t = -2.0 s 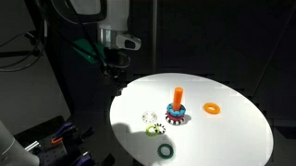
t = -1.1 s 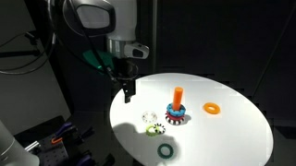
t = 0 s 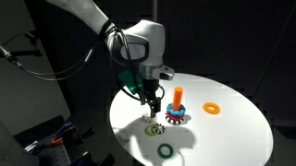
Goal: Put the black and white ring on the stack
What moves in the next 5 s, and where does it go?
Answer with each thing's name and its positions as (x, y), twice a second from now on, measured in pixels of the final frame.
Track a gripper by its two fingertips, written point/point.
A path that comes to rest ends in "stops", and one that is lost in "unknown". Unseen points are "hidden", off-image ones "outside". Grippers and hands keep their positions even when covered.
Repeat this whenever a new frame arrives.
small black and white ring: (159, 129) (159, 129) (159, 129) (159, 129) (159, 129) (159, 129) (159, 129) (160, 126) (169, 115) (174, 101) (176, 91)
gripper: (152, 117)/(143, 106) (161, 125)/(153, 113) (165, 132)/(157, 120) (165, 134)/(158, 121) (164, 134)/(157, 122) (163, 136)/(156, 123) (162, 136)/(157, 126) (164, 133)/(159, 125) (172, 121)/(167, 113) (179, 107)/(173, 100) (182, 95)/(176, 88)

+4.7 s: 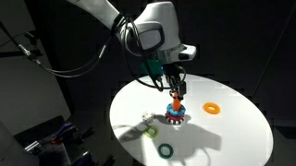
small black and white ring: (175, 94) (176, 89) (176, 85) (178, 86) (180, 87) (179, 87) (179, 87) (179, 86) (179, 87) (179, 88) (178, 91)
gripper: (181, 100)/(174, 93) (182, 93)/(176, 87) (181, 90)/(177, 84) (184, 91)/(179, 85) (185, 93)/(181, 87) (185, 92)/(180, 86) (184, 91)/(180, 86) (184, 90)/(179, 85) (185, 91)/(180, 86) (184, 93)/(179, 88) (184, 93)/(178, 88)

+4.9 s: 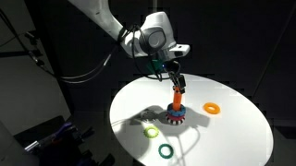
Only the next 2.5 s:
small black and white ring: (178, 89) (178, 96) (177, 103) (177, 107) stops
gripper: (183, 93)/(178, 89) (185, 93)/(177, 86) (182, 92)/(174, 86) (175, 89)/(165, 83) (165, 88)/(155, 81) (151, 88)/(142, 80)

